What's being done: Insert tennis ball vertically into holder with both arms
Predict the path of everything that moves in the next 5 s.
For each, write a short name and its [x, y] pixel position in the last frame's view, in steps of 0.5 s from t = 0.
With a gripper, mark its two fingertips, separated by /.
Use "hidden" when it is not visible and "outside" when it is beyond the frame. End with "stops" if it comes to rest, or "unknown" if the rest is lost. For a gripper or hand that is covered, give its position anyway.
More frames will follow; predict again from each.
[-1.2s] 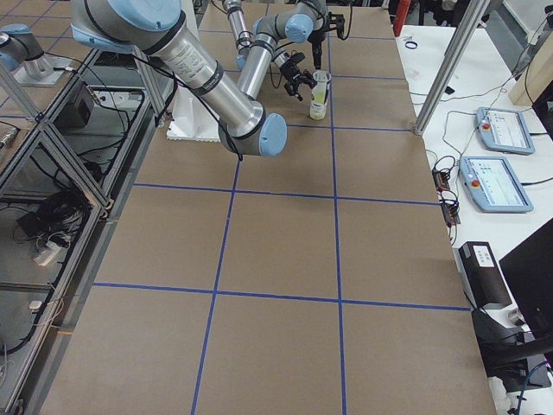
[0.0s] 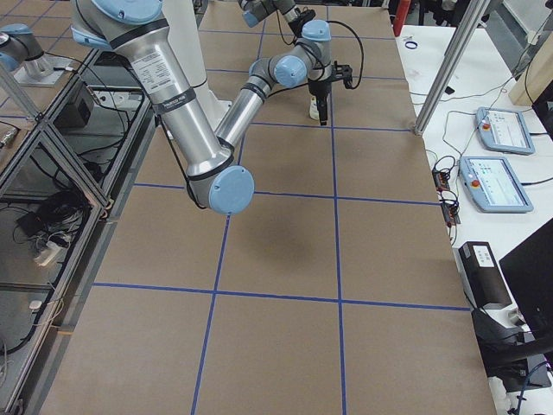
robot's left gripper: [317, 45]/[308, 56] [337, 12]/[331, 22] [338, 6]/[334, 16] [329, 6]/[326, 16] outside/[318, 3] outside stops
robot's right gripper: [321, 110]/[324, 126] [340, 156]/[347, 174] [359, 192]/[367, 215] [354, 225]/[358, 250] [344, 241]/[348, 268] [338, 241]/[341, 268] [337, 239]/[339, 267] [331, 245]/[333, 274] [323, 257]/[320, 287] [308, 256]/[304, 286] [308, 256]/[304, 286]

